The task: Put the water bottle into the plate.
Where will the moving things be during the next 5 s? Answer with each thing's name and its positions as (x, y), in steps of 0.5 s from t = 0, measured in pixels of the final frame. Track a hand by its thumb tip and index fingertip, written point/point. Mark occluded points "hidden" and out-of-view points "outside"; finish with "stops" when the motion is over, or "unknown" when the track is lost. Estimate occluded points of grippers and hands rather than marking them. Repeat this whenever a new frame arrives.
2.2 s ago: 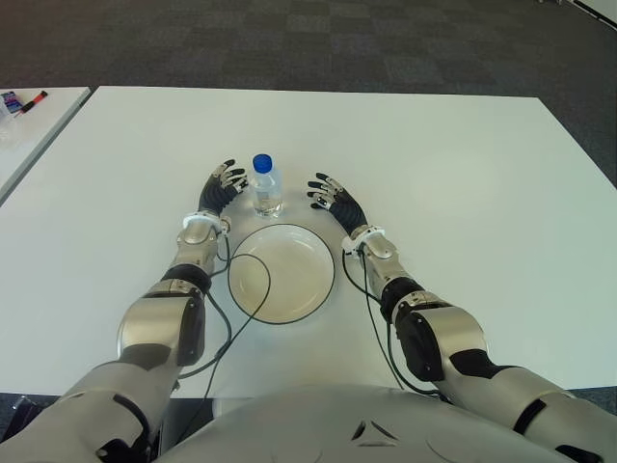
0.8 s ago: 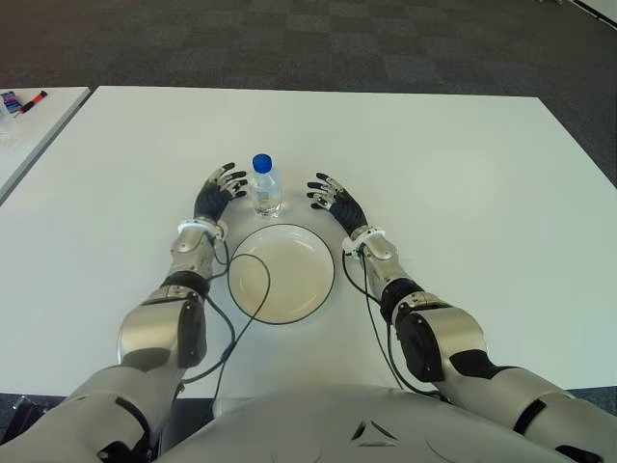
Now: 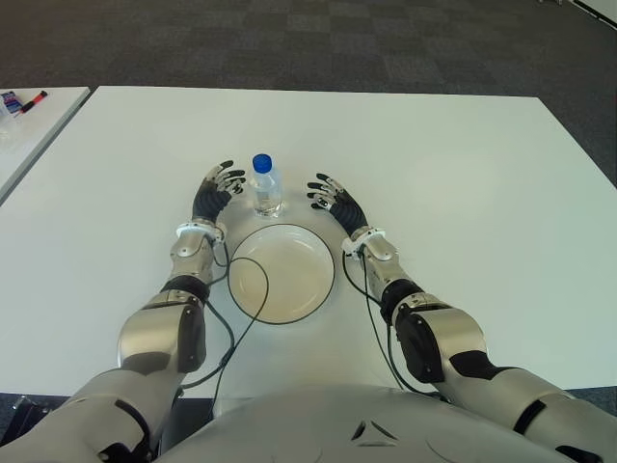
left robot hand: (242, 181)/(232, 162) (242, 182)/(233, 162) (242, 184)/(235, 161) (243, 184)/(235, 159) (245, 183)/(236, 158) (246, 180)/(237, 153) (249, 178)/(238, 149) (247, 180)/(237, 151) (246, 180)/(239, 151) (247, 178)/(241, 149) (253, 175)/(243, 141)

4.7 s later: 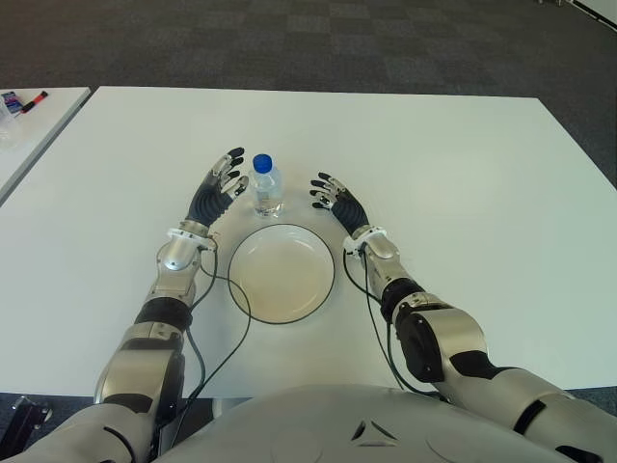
left robot hand: (247, 177)/(242, 149) (257, 176)/(244, 137) (264, 183)/(244, 135) (268, 188)/(244, 136) (269, 189)/(246, 139) (270, 181)/(248, 136) (272, 171)/(250, 130) (275, 177)/(252, 138) (279, 178)/(257, 138) stops

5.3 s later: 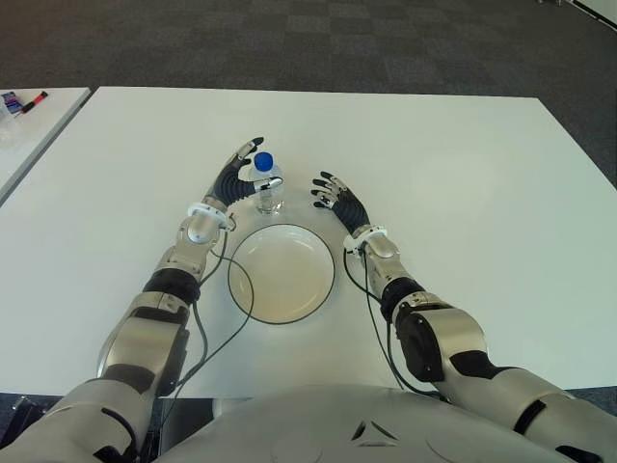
left robot hand: (282, 180)/(263, 138) (286, 181)/(269, 137) (288, 183)/(273, 138) (288, 186)/(273, 140) (287, 187)/(271, 143) (282, 189)/(267, 149) (279, 192)/(264, 157) (279, 194)/(262, 162) stops

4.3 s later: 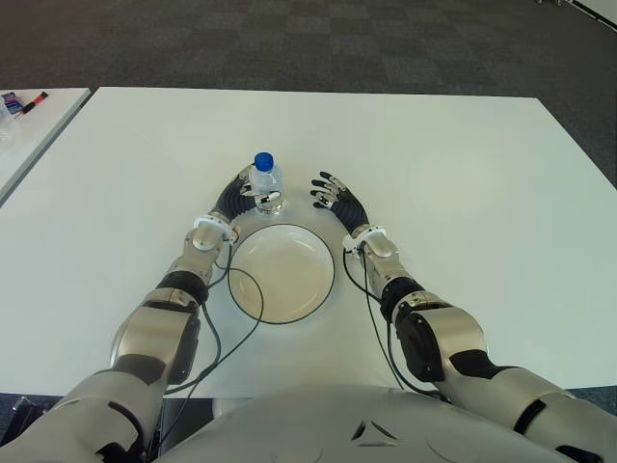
clear water bottle with blue cap: (267, 186) (267, 185) (266, 184) (263, 179) (260, 174) (260, 174) (260, 174) (260, 174) (263, 170) stops
left robot hand: (280, 195)/(263, 163) (280, 193)/(263, 162) (280, 192)/(262, 161) (271, 185)/(257, 159) (262, 178)/(252, 157) (262, 178)/(252, 157) (262, 178)/(252, 157) (262, 179)/(252, 157) (265, 176)/(255, 152) stops

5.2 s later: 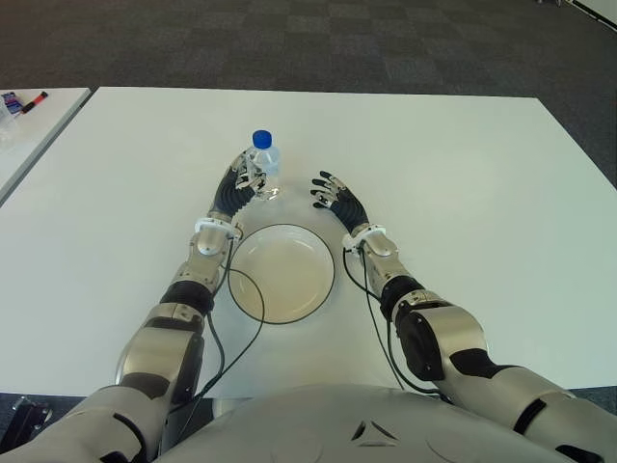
clear water bottle with blue cap: (264, 168) (264, 166) (264, 165) (264, 165) (264, 170) (263, 177) (261, 179) (264, 189) (270, 208) (272, 220) (273, 229)
left robot hand: (265, 174)/(255, 150) (264, 174)/(253, 147) (264, 175)/(252, 145) (263, 177)/(250, 145) (263, 183)/(249, 150) (261, 190)/(248, 156) (260, 193)/(245, 159) (261, 203)/(247, 168) (266, 221)/(253, 188) (268, 231)/(256, 199) (269, 239)/(258, 208)

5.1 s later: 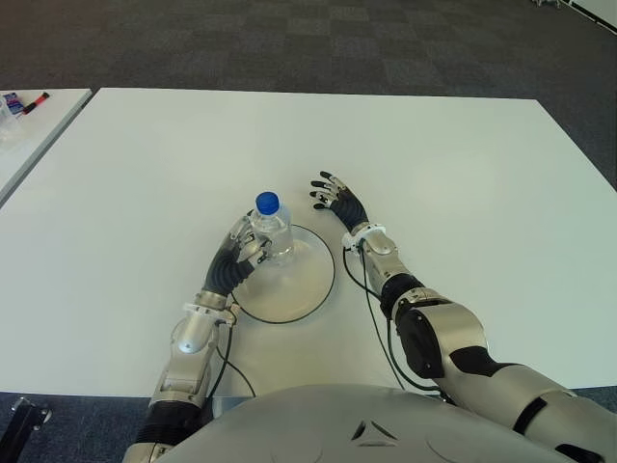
clear water bottle with blue cap: (273, 231) (274, 232) (273, 232) (270, 228) (272, 228) (281, 253) (285, 274) (282, 271) stops
left robot hand: (269, 241)/(258, 210) (270, 242)/(259, 211) (269, 243)/(259, 212) (265, 243)/(255, 210) (263, 237)/(256, 202) (264, 237)/(259, 195) (262, 236)/(259, 195) (261, 237)/(258, 196) (257, 234)/(248, 193) (248, 225)/(227, 185) (240, 214)/(209, 180)

